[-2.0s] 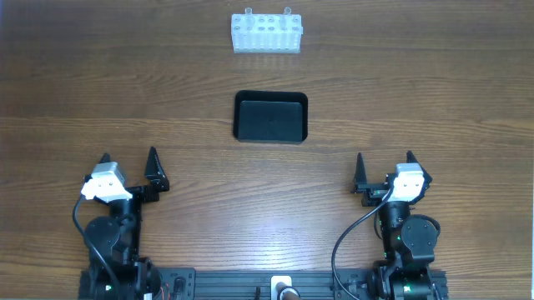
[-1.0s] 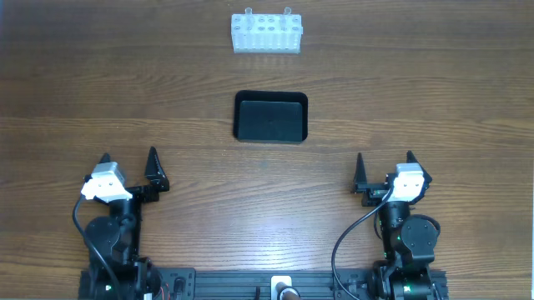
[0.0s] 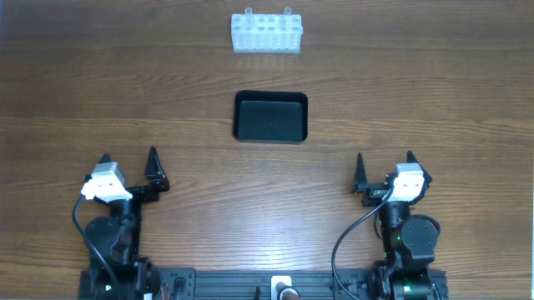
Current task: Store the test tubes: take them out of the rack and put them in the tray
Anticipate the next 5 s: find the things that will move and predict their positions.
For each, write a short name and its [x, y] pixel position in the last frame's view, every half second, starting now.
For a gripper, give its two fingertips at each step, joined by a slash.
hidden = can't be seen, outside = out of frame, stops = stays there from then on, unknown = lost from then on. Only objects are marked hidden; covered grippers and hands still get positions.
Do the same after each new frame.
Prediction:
left gripper: [106, 153]/[153, 147] [105, 152]/[151, 145] [90, 127]/[142, 120] [118, 60]/[175, 62] [169, 15]/[222, 27] [211, 3]/[254, 12] [229, 7]/[266, 13] [234, 12]/[269, 19] [236, 13]/[268, 20] [238, 15]/[268, 21] [245, 18]/[257, 20]

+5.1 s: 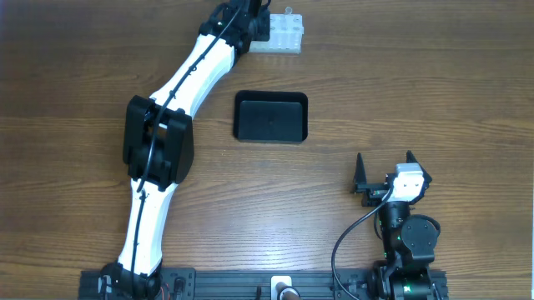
clear test tube: hidden hidden hidden hidden hidden hidden [232, 42] [233, 86] [238, 102] [244, 108] [250, 114]
left gripper: [246, 18]/[255, 20] [248, 19]/[256, 21] [250, 20]/[257, 22] [248, 21]/[256, 23] [246, 19]/[254, 21] [243, 8]/[250, 9] [230, 24]/[238, 24] [228, 70]/[237, 70] [234, 85]/[242, 85] [240, 91]/[248, 91] [246, 97]/[254, 97]

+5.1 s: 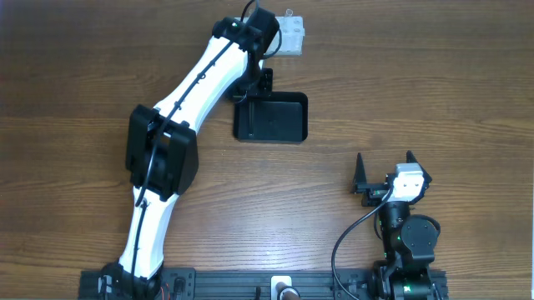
clear test tube: [251, 115] [248, 115] [249, 118] [251, 118] [260, 119] [265, 120] stops
left gripper: [247, 98]/[255, 98] [244, 97]/[252, 97] [244, 101]/[253, 101] [244, 101]/[255, 101] [240, 97]/[260, 97] [238, 74]/[263, 74] [237, 37]/[265, 39] [237, 8]/[265, 10] [244, 10]/[260, 12] [247, 11]/[257, 13] [249, 12]/[256, 13]

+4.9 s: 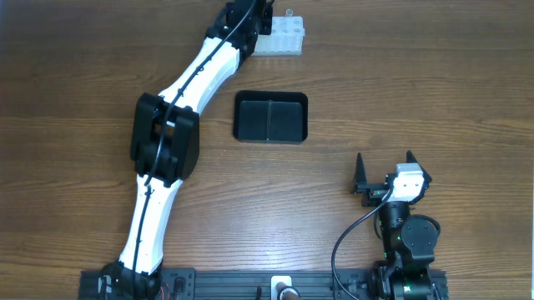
clear test tube: hidden hidden hidden hidden hidden [248, 90] [252, 105] [254, 112] [257, 115] [261, 119] [261, 119]
left gripper: [249, 12]/[256, 13] [248, 11]/[256, 12] [247, 7]/[255, 8] [245, 16]/[253, 16] [243, 47]/[251, 47] [243, 73]/[252, 73] [247, 88]/[256, 88] [247, 94]/[257, 94] [246, 97]/[258, 97] [245, 100]/[260, 100] [234, 86]/[264, 86]

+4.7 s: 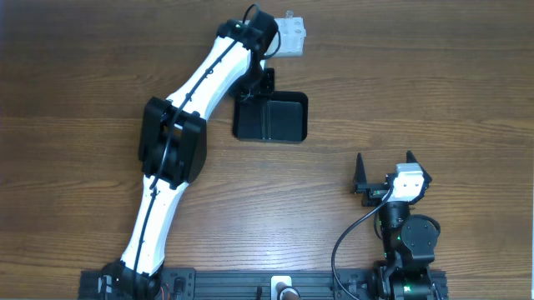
clear test tube: [264, 119] [260, 119] [255, 120] stops
left gripper: [242, 101]/[263, 101] [229, 75]/[265, 75] [211, 55]/[260, 55] [161, 64]/[222, 67] [117, 93]/[176, 90] [102, 119]/[148, 110] [93, 134]/[137, 126] [94, 146]/[139, 139] [107, 152]/[154, 146] stops

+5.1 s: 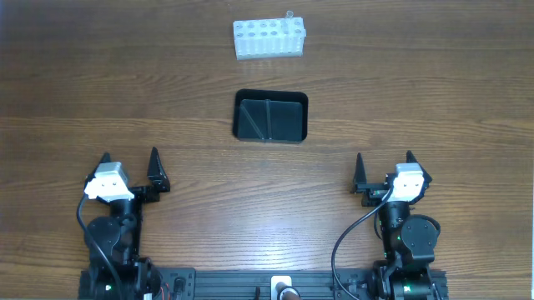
right gripper: [360, 152]/[410, 151] [360, 152]/[411, 151] [388, 145]/[446, 150] [388, 108]/[455, 108] [336, 49]/[403, 44] [281, 9]/[342, 4] [272, 13]/[328, 9] [268, 15]/[319, 13] [267, 20]/[308, 17] [277, 18]/[296, 17] [278, 17]/[290, 17]

